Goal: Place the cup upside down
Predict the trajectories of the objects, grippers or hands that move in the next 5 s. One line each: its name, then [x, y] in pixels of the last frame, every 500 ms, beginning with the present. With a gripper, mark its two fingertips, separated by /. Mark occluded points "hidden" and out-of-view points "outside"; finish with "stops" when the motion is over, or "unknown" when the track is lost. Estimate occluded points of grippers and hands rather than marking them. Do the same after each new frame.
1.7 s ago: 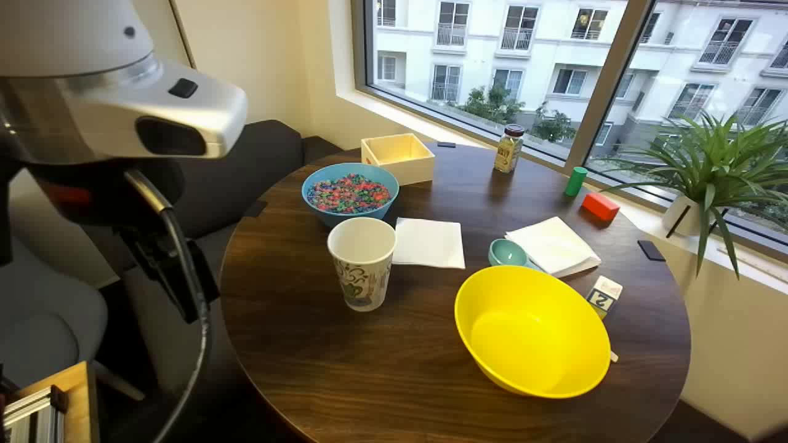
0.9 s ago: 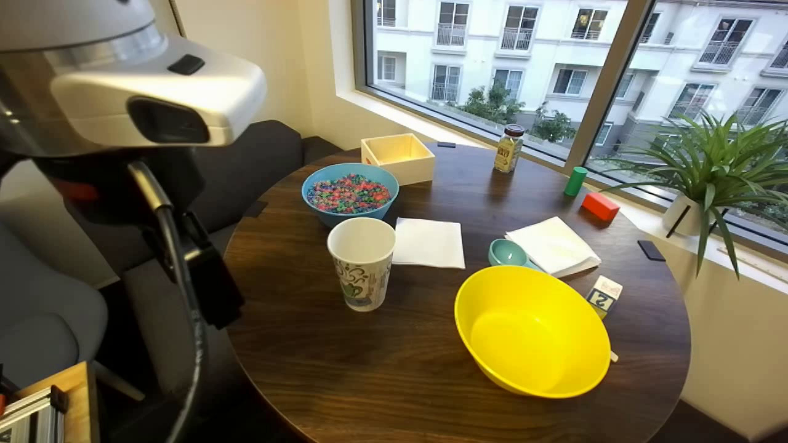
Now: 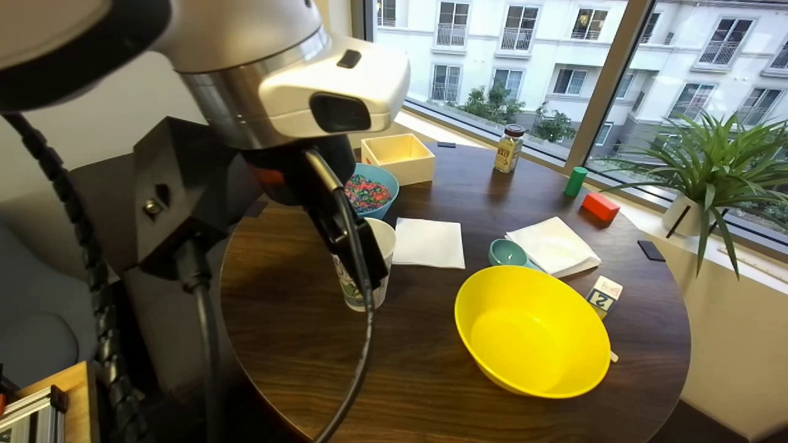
patterned paper cup: [362, 262] [362, 262] [362, 266] [366, 272] [359, 278] [353, 288] [360, 305] [361, 306] [358, 294] [355, 283] [356, 281]
gripper: [371, 287]/[334, 237] [386, 295]/[352, 251] [386, 289]/[373, 273] [389, 271]/[388, 270] [371, 254]/[369, 253] [361, 250]/[360, 251] [373, 275]/[371, 276] [374, 257]/[372, 257] [381, 250]/[363, 253] [392, 248]/[352, 252] [388, 256]/[349, 247]

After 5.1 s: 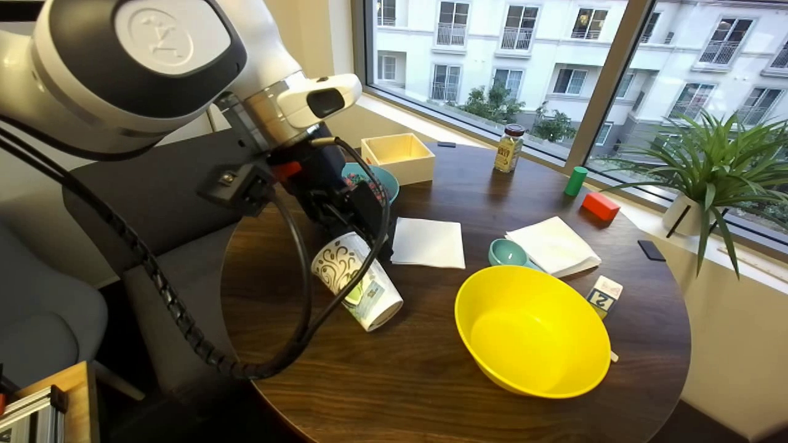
patterned paper cup: [356, 281] [362, 280] [379, 271] [401, 263] [424, 256] [428, 255] [424, 256] stops
gripper: [387, 256]/[348, 244] [373, 256]/[341, 230] [372, 256]/[344, 220] [372, 258]/[348, 219] [377, 255]/[371, 206] [386, 261]/[399, 207] [403, 265]/[429, 215] [411, 274]/[445, 230] [415, 287]/[454, 245] [413, 299]/[454, 261] [411, 301]/[455, 267]

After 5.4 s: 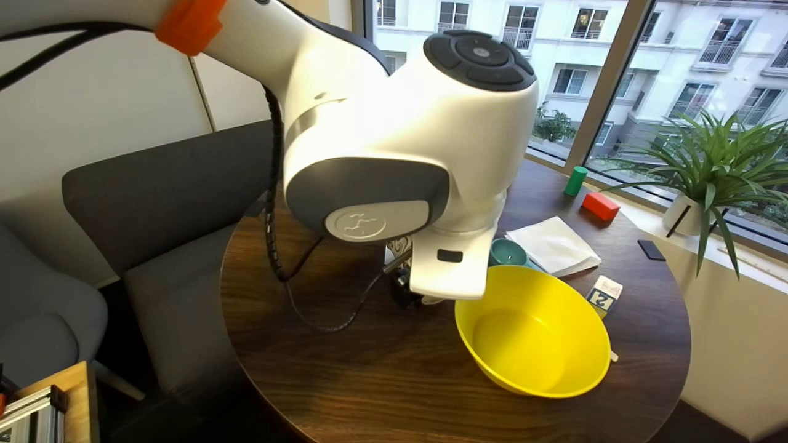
patterned paper cup: [417, 258] [419, 254] [423, 243] [423, 230] [408, 239] [398, 254] [394, 270] [379, 278] [357, 279] stops
gripper: [415, 303]/[457, 271] [427, 297]/[457, 273] [435, 285]/[462, 259] [443, 257]/[464, 225] [429, 249]/[446, 220] [423, 248]/[439, 225] [414, 267]/[432, 244] [407, 272]/[429, 249] [399, 261]/[427, 233] [395, 224]/[421, 191] [366, 200]/[388, 160]

